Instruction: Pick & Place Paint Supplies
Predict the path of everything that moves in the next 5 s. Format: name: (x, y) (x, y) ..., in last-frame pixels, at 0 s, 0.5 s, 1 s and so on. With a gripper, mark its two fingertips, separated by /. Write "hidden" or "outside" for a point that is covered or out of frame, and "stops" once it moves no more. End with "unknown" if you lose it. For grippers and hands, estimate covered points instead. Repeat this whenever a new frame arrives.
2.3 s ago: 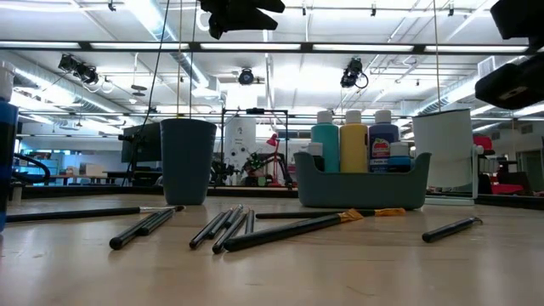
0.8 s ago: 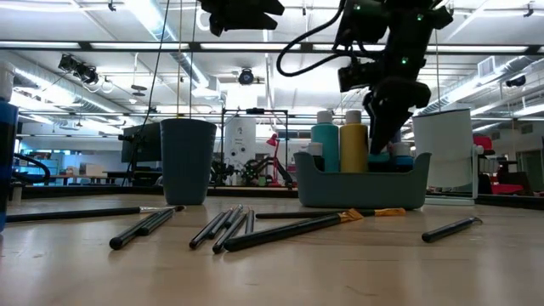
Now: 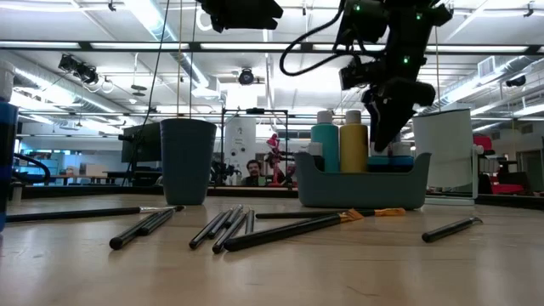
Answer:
small green paint bottle: hidden hidden hidden hidden hidden hidden hidden hidden hidden (379, 115) (392, 170)
robot's left gripper: (276, 26)/(281, 15) (275, 26)/(281, 16) (275, 26)/(281, 15) (275, 27)/(281, 14) (275, 27)/(281, 15) (276, 26)/(282, 14) (276, 26)/(282, 14) (276, 26)/(282, 14) (278, 17)/(284, 3) outside (266, 4)/outside
robot's right gripper: (379, 150)/(374, 147) (396, 99)/(387, 106) (539, 20)/(468, 52) outside outside outside outside outside (395, 29)/(377, 28) (371, 100)/(365, 97) (387, 161)/(383, 158)

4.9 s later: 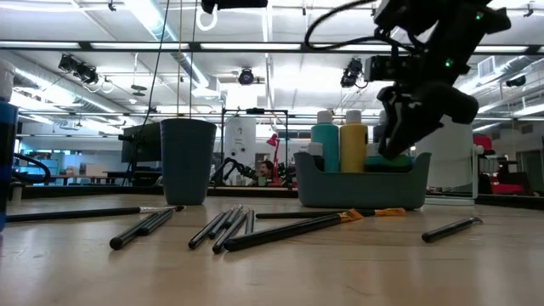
small red paint bottle: hidden hidden hidden hidden hidden hidden hidden hidden hidden (364, 136) (372, 168)
robot's right gripper: (388, 158)/(383, 154) (391, 166)/(385, 161) (397, 147)/(388, 144) (427, 88)/(401, 98) outside outside outside outside (364, 18)/(360, 24) (343, 107)/(350, 105) (349, 146)/(356, 144)

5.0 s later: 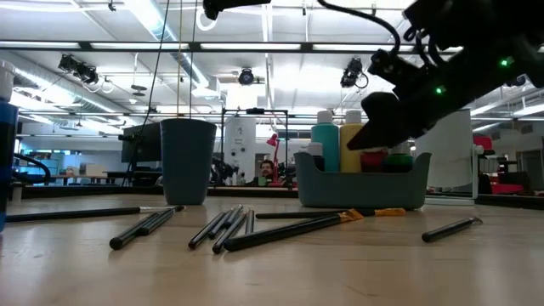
small blue paint bottle: (5, 148) (5, 148) (5, 148) (5, 148) (5, 148) (5, 148) (5, 148) (5, 148) (5, 148) (3, 125) (107, 119)
robot's left gripper: outside outside outside outside outside outside outside (140, 22)/outside (44, 88)/outside (24, 117)/outside (187, 35)/(167, 16)
robot's right gripper: (349, 146)/(356, 144) (348, 149)/(359, 143) (357, 55)/(367, 52) (340, 62)/(343, 64) (344, 141)/(348, 133) (359, 123)/(363, 116) (352, 46)/(356, 52) (346, 37)/(347, 46) stops

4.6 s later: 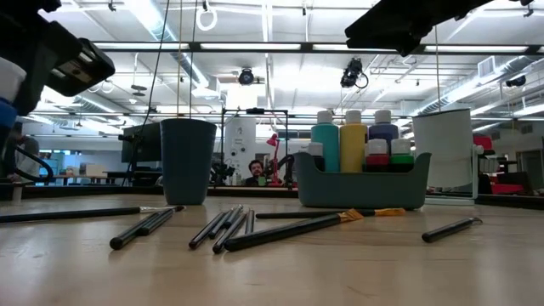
small green paint bottle: (401, 173) (401, 173) (401, 173) (397, 173) (391, 173) stops
small red paint bottle: (377, 173) (377, 173) (377, 173) (373, 173) (367, 173) stops
small blue paint bottle: (3, 119) (134, 119) (265, 119) (315, 135) (312, 161) (312, 172) stops
robot's left gripper: (18, 111)/outside (237, 26)/(225, 11) (309, 73)/(309, 70) (313, 131)/(316, 130) (311, 152)/(314, 154) (317, 131)/(319, 133) (282, 24)/(279, 8) (137, 17)/outside outside outside outside
robot's right gripper: (345, 35)/(347, 45) (345, 39)/(348, 47) (383, 49)/(384, 54) (397, 60)/(396, 64) (395, 60)/(393, 63) (394, 58)/(392, 62) (393, 53)/(390, 59) (391, 51)/(389, 57) (391, 53)/(387, 59) (389, 57)/(385, 63) (389, 57)/(385, 62)

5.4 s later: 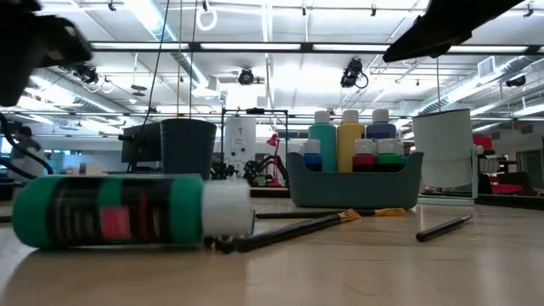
small teal-green paint bottle: (130, 211) (111, 229) (103, 242) (115, 240) (195, 177) (333, 32) (336, 35) (337, 38) (335, 44) (339, 69) (342, 103)
thick black paintbrush with orange bristles: (297, 230) (316, 235) stops
robot's left gripper: (23, 105)/outside (209, 83)/(164, 17) (155, 219)/outside (191, 270)/(35, 296) (256, 211)/(214, 199) (356, 34)/(365, 17) (361, 30)/(370, 19) (356, 26)/(365, 20) (350, 33)/(361, 30) (316, 9)/(333, 9) outside
robot's right gripper: (387, 54)/(383, 60) (386, 51)/(382, 57) (392, 60)/(386, 69) (386, 50)/(378, 58) (385, 36)/(375, 47) outside/(367, 14) outside/(350, 8) (352, 13)/(344, 21) (349, 17)/(345, 23) (348, 32)/(345, 36) (339, 82)/(341, 87)

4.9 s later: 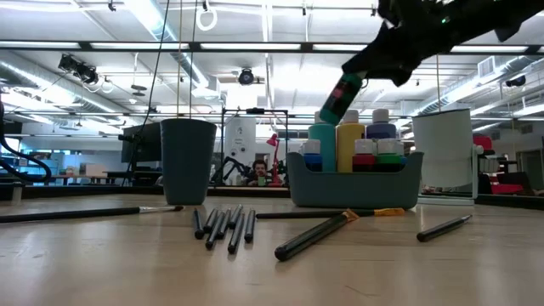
small teal-green paint bottle: (343, 93) (340, 144) (339, 171) stops
robot's left gripper: outside outside outside outside outside outside outside outside outside outside (27, 10)/outside
robot's right gripper: (342, 72)/(343, 77) (333, 123)/(336, 125) (329, 141)/(333, 142) (333, 135)/(336, 136) (338, 93)/(339, 97) (336, 79)/(335, 84) stops

